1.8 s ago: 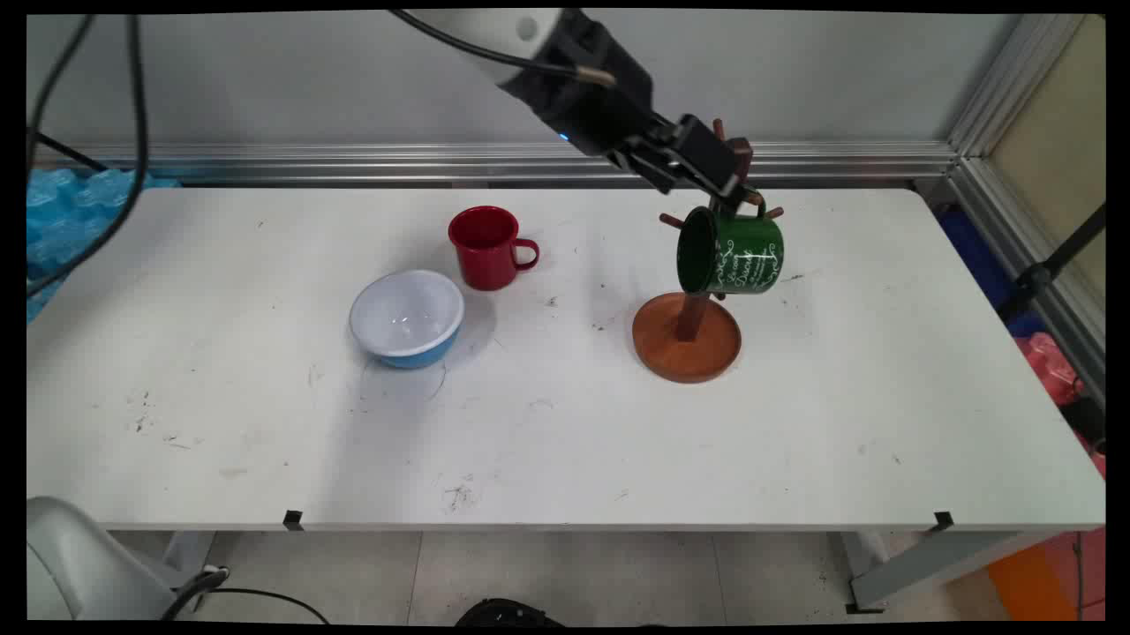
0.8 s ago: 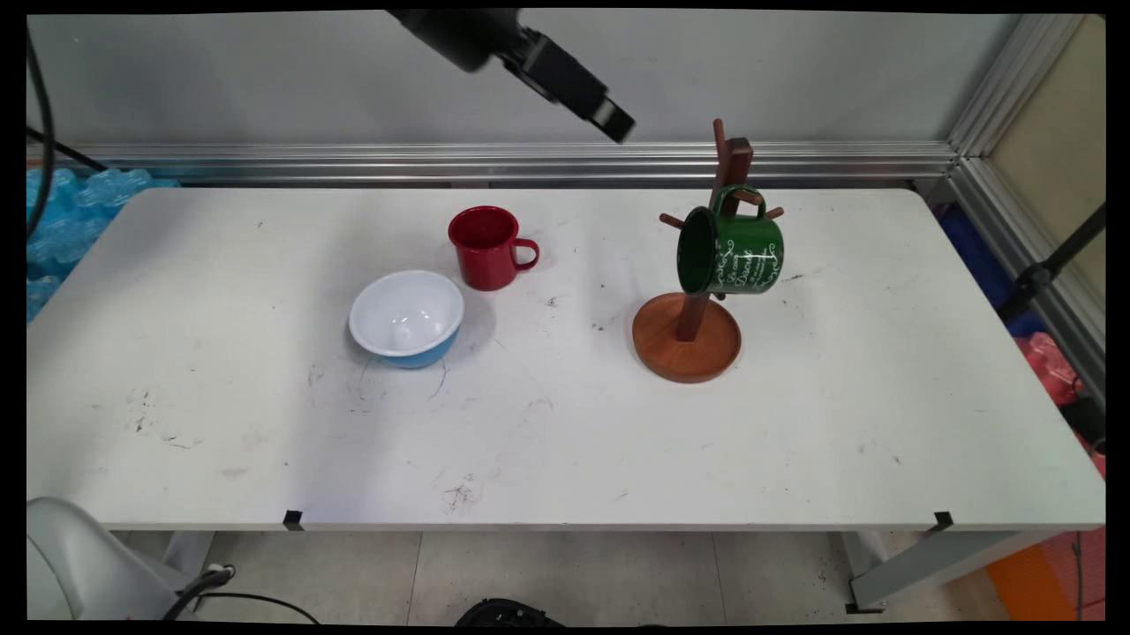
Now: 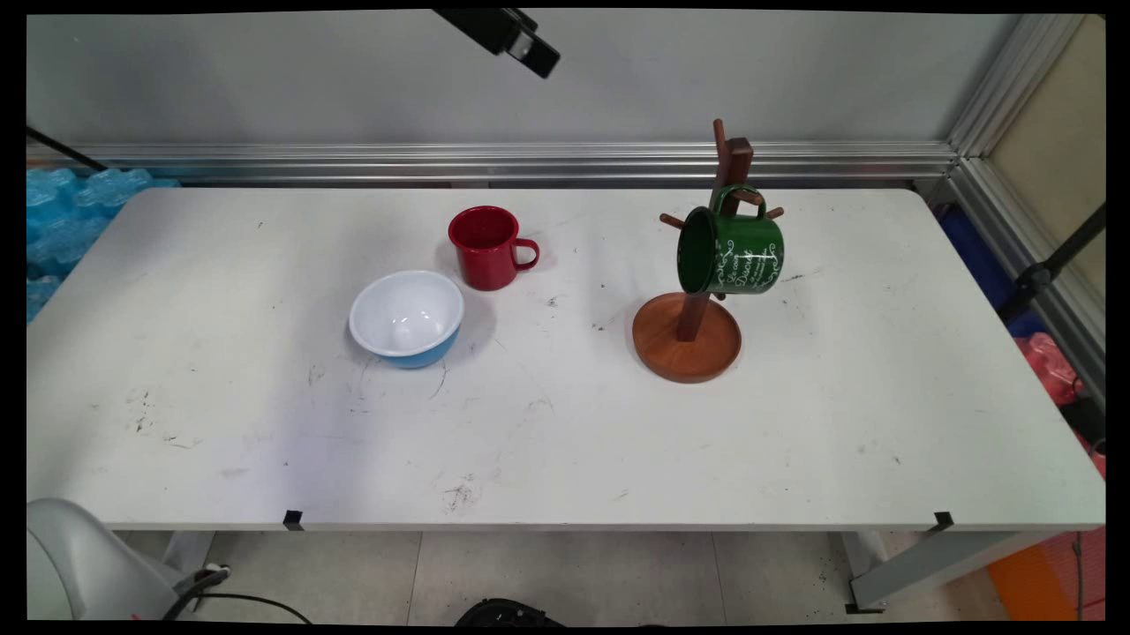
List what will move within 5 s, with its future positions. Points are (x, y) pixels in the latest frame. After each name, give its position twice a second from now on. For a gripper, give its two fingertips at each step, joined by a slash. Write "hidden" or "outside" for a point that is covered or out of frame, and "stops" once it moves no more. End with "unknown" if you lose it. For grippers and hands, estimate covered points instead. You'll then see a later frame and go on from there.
black robot gripper: (553, 67)/(542, 67) (533, 50)/(522, 52) (519, 42)/(508, 44) (516, 39)/(505, 41) (550, 63)/(539, 63) (588, 92)/(576, 89) (648, 143)/(631, 135) (708, 194)/(686, 181) (736, 228)/(712, 209) (750, 253)/(724, 228) (764, 267)/(735, 241)

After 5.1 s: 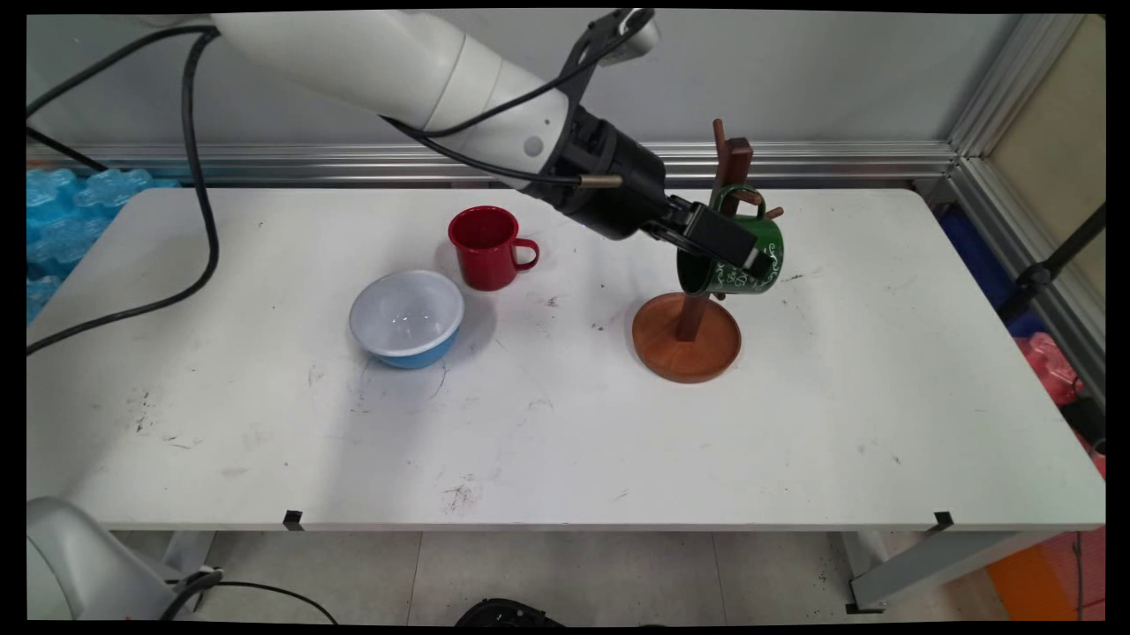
green mug with white lettering: (731, 247) (731, 247) (731, 247) (732, 248) (741, 251) (749, 252) (749, 251) (750, 248) stops
black robot gripper: (768, 270)/(738, 243) (781, 275)/(750, 247) (789, 277)/(757, 249) (791, 278)/(761, 252) (776, 273)/(763, 258) (771, 269)/(764, 261) (770, 268)/(763, 259) (771, 266)/(764, 257) (779, 265)/(772, 256) (783, 265)/(776, 257) (772, 269)/(765, 260)

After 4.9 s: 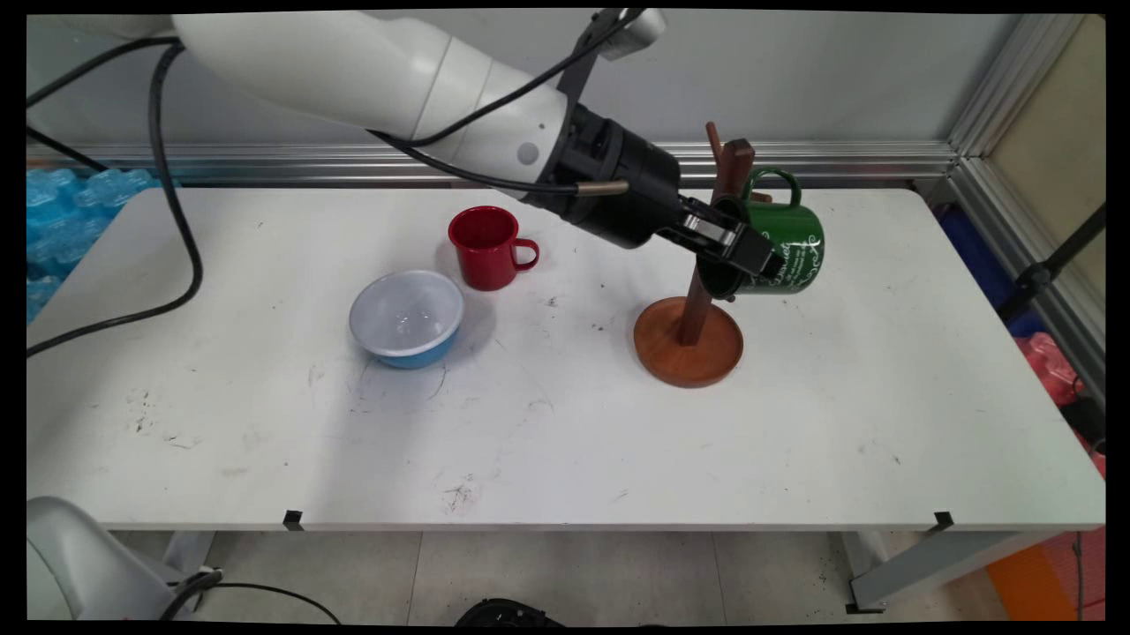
green mug with white lettering: (761, 243) (733, 238) (677, 260) (619, 283) (547, 304) (471, 325) (407, 344) (394, 355) (389, 367) (399, 382) (410, 394)
black robot gripper: (780, 268)/(773, 259) (747, 271)/(740, 263) (679, 294)/(676, 284) (609, 318)/(610, 306) (529, 339)/(533, 327) (447, 360)/(453, 348) (377, 379)/(384, 366) (366, 391)/(374, 376) (364, 403)/(373, 389) (380, 419)/(389, 405) (397, 431)/(404, 417)

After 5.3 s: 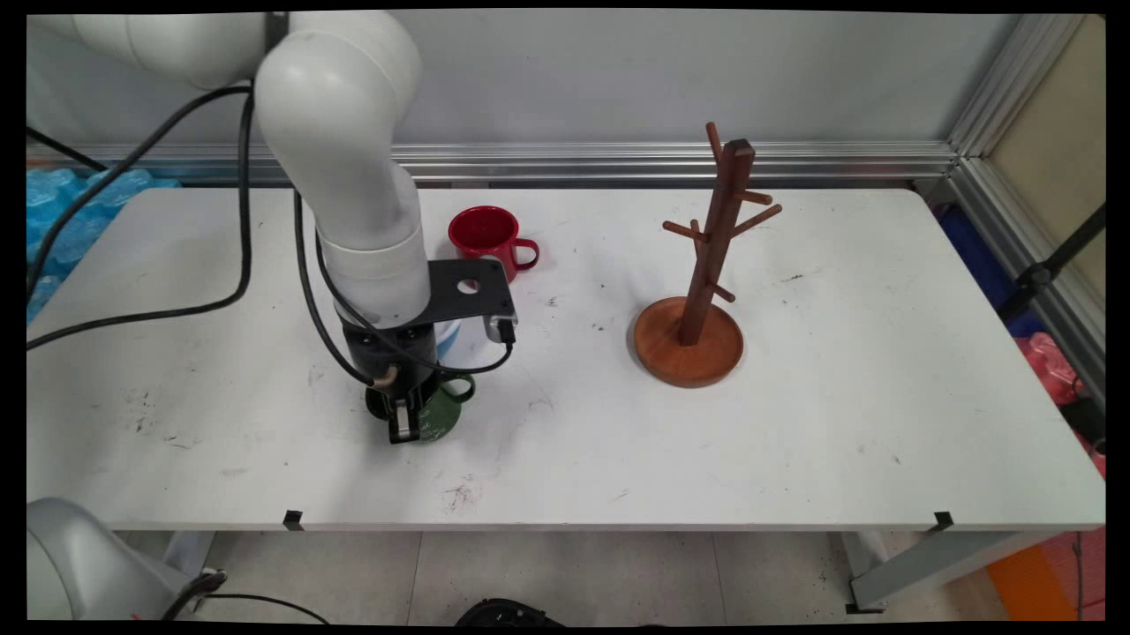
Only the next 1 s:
black robot gripper: (406, 436)/(413, 422) (414, 439)/(421, 422) (426, 459)/(436, 409)

